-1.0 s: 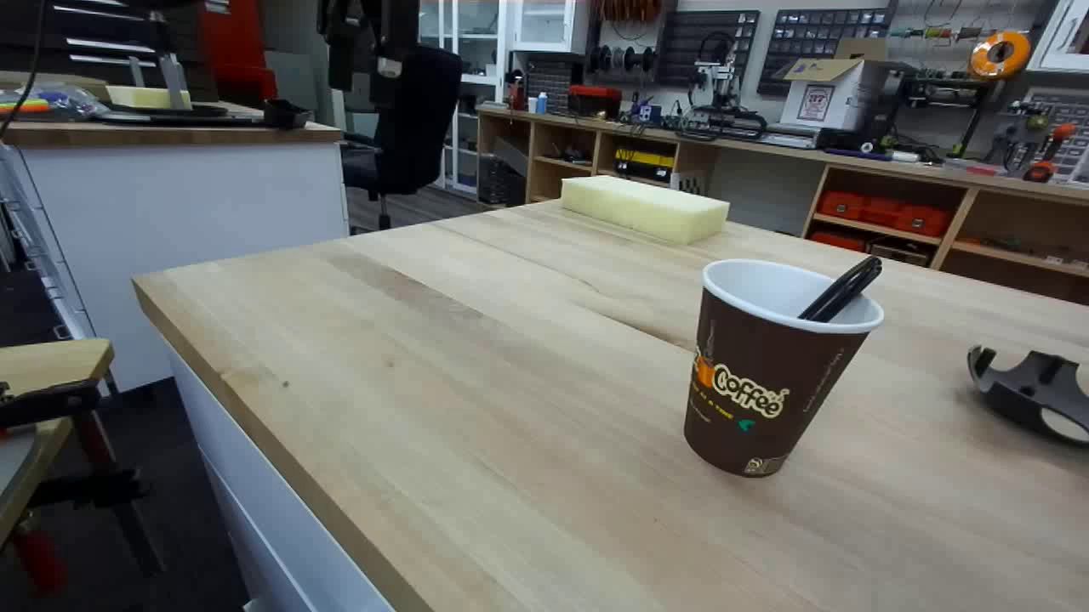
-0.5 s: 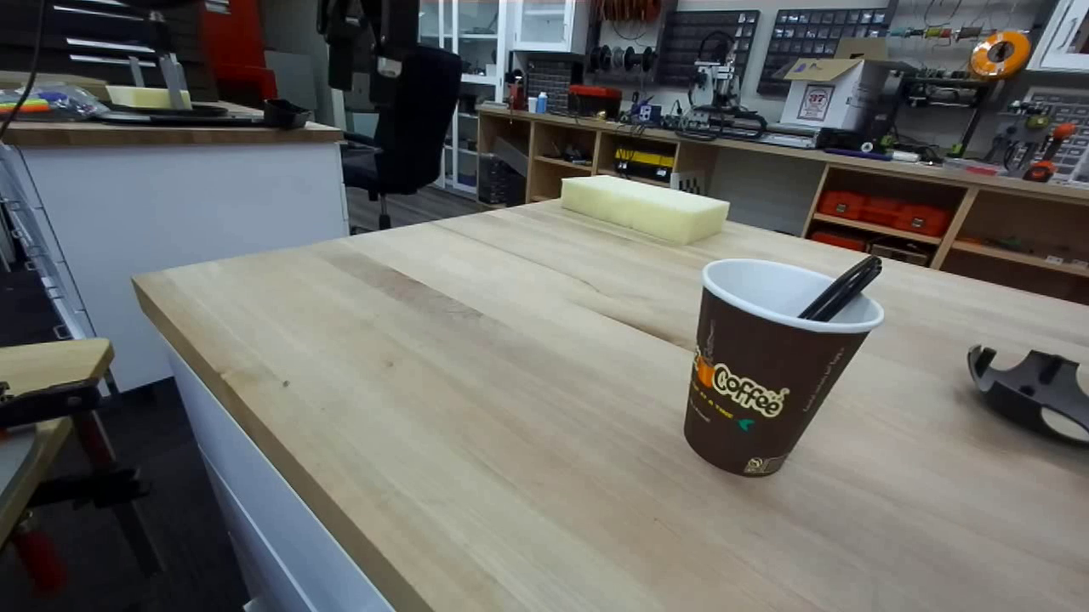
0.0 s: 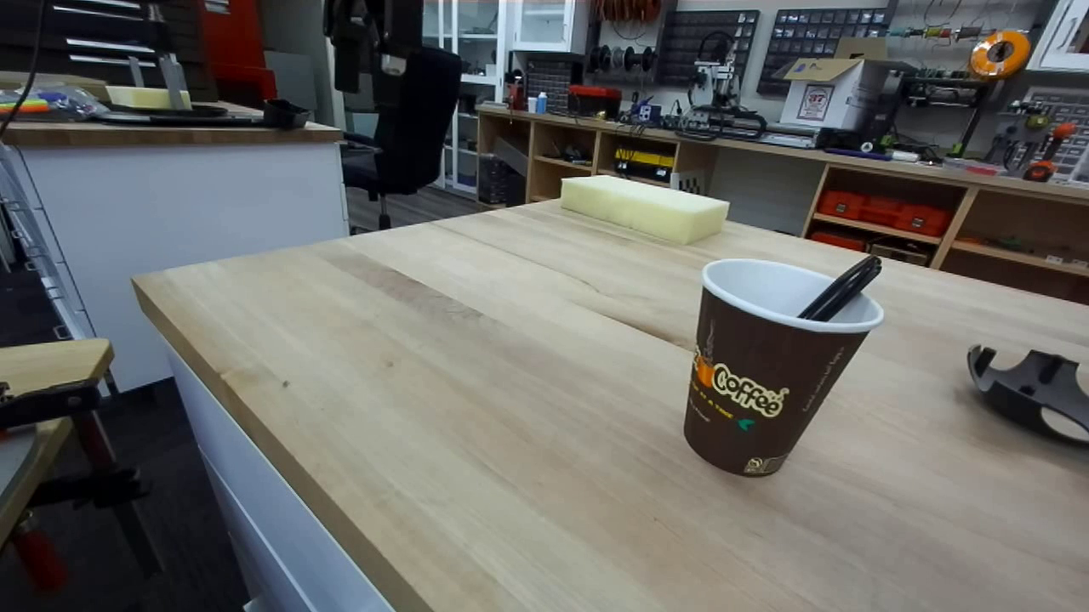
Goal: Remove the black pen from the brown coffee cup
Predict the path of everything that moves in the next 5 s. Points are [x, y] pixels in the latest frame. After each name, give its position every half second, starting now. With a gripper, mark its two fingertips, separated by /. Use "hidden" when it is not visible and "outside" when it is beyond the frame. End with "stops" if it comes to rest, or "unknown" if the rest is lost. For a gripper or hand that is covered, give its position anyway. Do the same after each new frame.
black and grey marker pen: [790, 348] [790, 348] [790, 348] [790, 348] [790, 348] [790, 348] [790, 348] [785, 346] [764, 337] [748, 313] [752, 224]
brown paper coffee cup: [771, 362] [771, 362] [771, 362] [771, 362] [771, 362] [771, 362] [771, 362] [770, 362] [759, 357] [729, 354] [723, 354]
black two-finger gripper: [345, 90]/[386, 102] [368, 34]/[421, 46] [425, 39]/[509, 51] [566, 16]/[692, 30] [755, 31]/[935, 17] [813, 119]/[965, 126] [795, 233]/[915, 280] [797, 255]/[864, 290] [812, 262]/[835, 274] [799, 239]/[821, 251] [807, 137]/[830, 145]

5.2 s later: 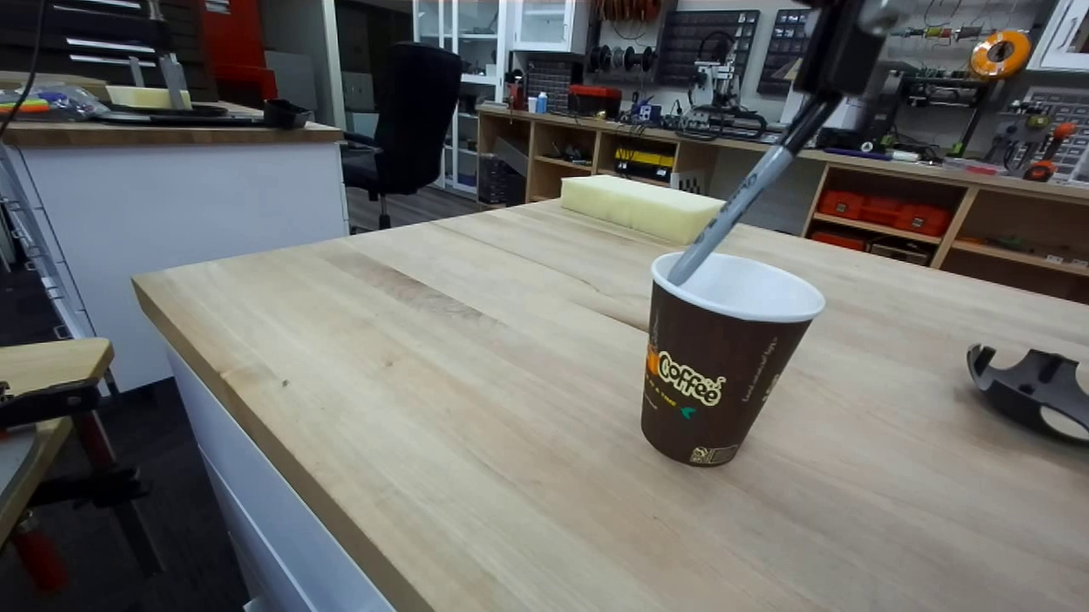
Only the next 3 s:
black and grey marker pen: [755, 182] [681, 156] [606, 131] [529, 201] [488, 245] stops
black two-finger gripper: [812, 88]/[835, 94] [718, 81]/[737, 85] [624, 73]/[638, 76] [518, 118]/[533, 126] [440, 142]/[457, 152] [421, 136]/[436, 145] [419, 131]/[432, 143]

